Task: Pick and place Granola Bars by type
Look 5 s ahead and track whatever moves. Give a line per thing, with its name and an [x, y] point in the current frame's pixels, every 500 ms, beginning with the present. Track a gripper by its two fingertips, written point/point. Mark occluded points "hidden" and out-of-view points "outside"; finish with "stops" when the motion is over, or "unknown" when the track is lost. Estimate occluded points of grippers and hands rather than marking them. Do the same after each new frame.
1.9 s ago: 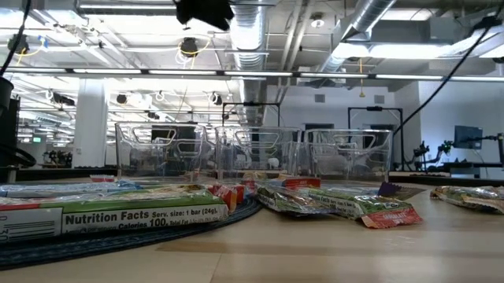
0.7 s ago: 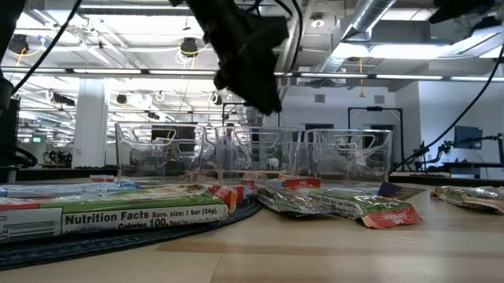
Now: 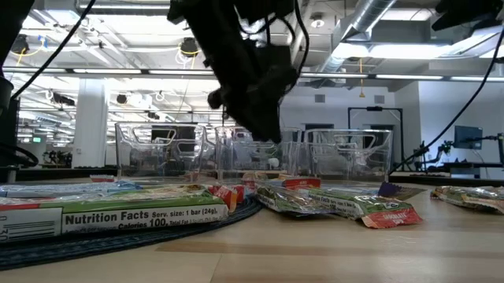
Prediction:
robot's left gripper: [265, 142]/[276, 143] [260, 154]/[272, 157] [253, 176]/[267, 179] [249, 185]/[264, 188] [251, 191]/[260, 197] [251, 187]/[259, 193] [264, 164]/[275, 169] [267, 169]/[280, 172] [267, 171]/[281, 174] [265, 172]/[274, 177] [265, 173]/[274, 178]

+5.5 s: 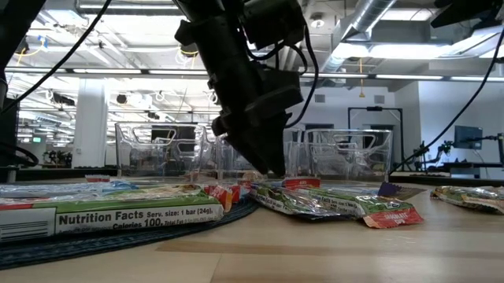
orange and white granola bar: [260, 185] [260, 185] [260, 185] [260, 185] [261, 185] [266, 186] [271, 180] [287, 147] [303, 115] [297, 101] [259, 117]
robot's left gripper: [265, 173]/[280, 175] [263, 176]/[281, 175] [257, 176]/[271, 179] [256, 178]/[269, 181] [264, 191]/[278, 195] [267, 192]/[276, 198] [273, 191]/[278, 195] [291, 174]/[296, 177] [325, 122]/[332, 123] [292, 99]/[301, 99] [259, 118]/[267, 118]

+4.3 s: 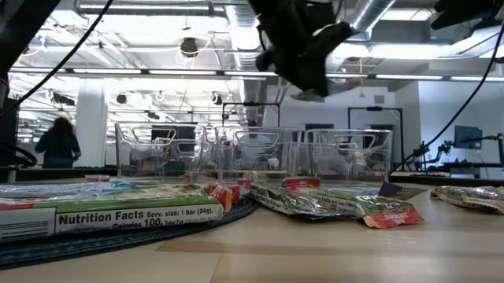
orange and white granola bar: [313, 95] [274, 111] [259, 121] [258, 128] [257, 135] [257, 140] [257, 143] [258, 169] [258, 175] stops
robot's left gripper: [314, 96]/[322, 96] [265, 112]/[274, 113] [258, 120]/[267, 120] [260, 123]/[269, 122] [258, 126]/[268, 125] [257, 148]/[266, 148] [257, 147]/[267, 147] [254, 147]/[271, 147] [278, 90]/[289, 93] [279, 54]/[281, 57] [251, 4]/outside
robot's right gripper: [438, 11]/[434, 28] [438, 11]/[433, 27] [437, 11]/[433, 27] [437, 10]/[433, 27] [436, 7]/[432, 25] [437, 6]/[433, 25] [437, 6]/[433, 25] [437, 6]/[433, 25] [456, 18]/[454, 40] [487, 85]/outside [479, 110]/outside

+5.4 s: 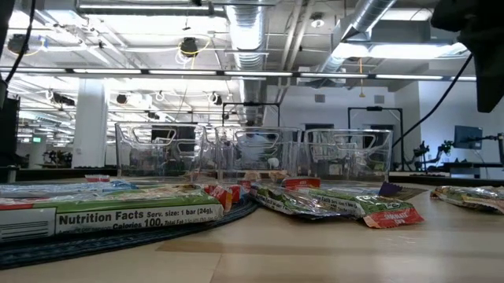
tan and white granola bar: hidden hidden hidden hidden hidden hidden hidden [495, 175] [475, 141] [396, 99] [316, 83]
robot's left gripper: [200, 6]/[200, 1] outside outside [175, 17]/[176, 5] [176, 20]/[177, 8] [180, 26]/[181, 13] [184, 19]/[184, 5] stops
robot's right gripper: [488, 114]/outside [488, 113]/outside [489, 112]/outside [477, 139]/outside [489, 166]/outside outside outside outside [478, 149]/[495, 152] [380, 97]/[389, 104] [299, 70]/[305, 78]

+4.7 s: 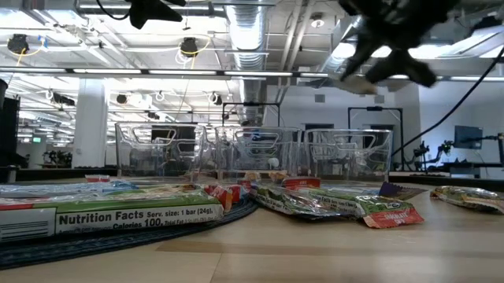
tan and white granola bar: [352, 85] [291, 81] [283, 101] [274, 121] [268, 140] [269, 157] [271, 174] stops
robot's left gripper: [183, 20]/[186, 6] [183, 19]/[186, 5] [183, 18]/[187, 4] [183, 19]/[187, 6] [183, 19]/[187, 6] [183, 19]/[187, 6] [183, 20]/[186, 6] [209, 39]/[206, 21] [211, 89]/[193, 69] [204, 134]/[176, 116] [209, 158]/[198, 152]
robot's right gripper: [341, 83]/[348, 91] [282, 76]/[287, 85] [258, 114]/[264, 120] [256, 132]/[263, 137] [254, 130]/[266, 139] [250, 97]/[264, 110] [295, 47]/[309, 61] [356, 44]/[372, 56] [377, 46]/[394, 59] [383, 51]/[401, 62] outside/[360, 17]

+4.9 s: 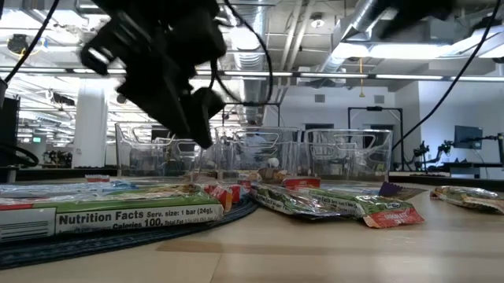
green granola bar with nutrition label: [97, 215] [97, 215] [97, 215] [97, 215] [97, 214] [100, 214] [126, 212] stops
green and silver granola bar: [294, 202] [294, 202] [294, 202] [294, 202] [294, 202] [294, 202] [291, 201] [275, 197] stops
blue granola bar with red ends: [170, 186] [170, 186] [170, 186] [170, 186] [170, 186] [171, 186] [183, 180] [232, 184] stops
robot's left gripper: [210, 148]/[189, 139] [209, 159]/[204, 149] [211, 155]/[207, 146] [214, 154]/[210, 145] [221, 151]/[219, 141] [222, 150]/[220, 142] [219, 152]/[217, 144] [219, 153]/[217, 144] [220, 152]/[215, 146] [225, 164]/[217, 163] [236, 167]/[228, 167]
robot's right gripper: [372, 22]/[380, 40] outside/[281, 18] [226, 132]/[220, 144] [209, 137]/[207, 147] [220, 199]/[216, 194] [215, 206]/[215, 202] [224, 189]/[225, 185] [268, 191]/[270, 186] [261, 188]/[265, 183] [259, 133]/[265, 134] [301, 41]/[308, 49]

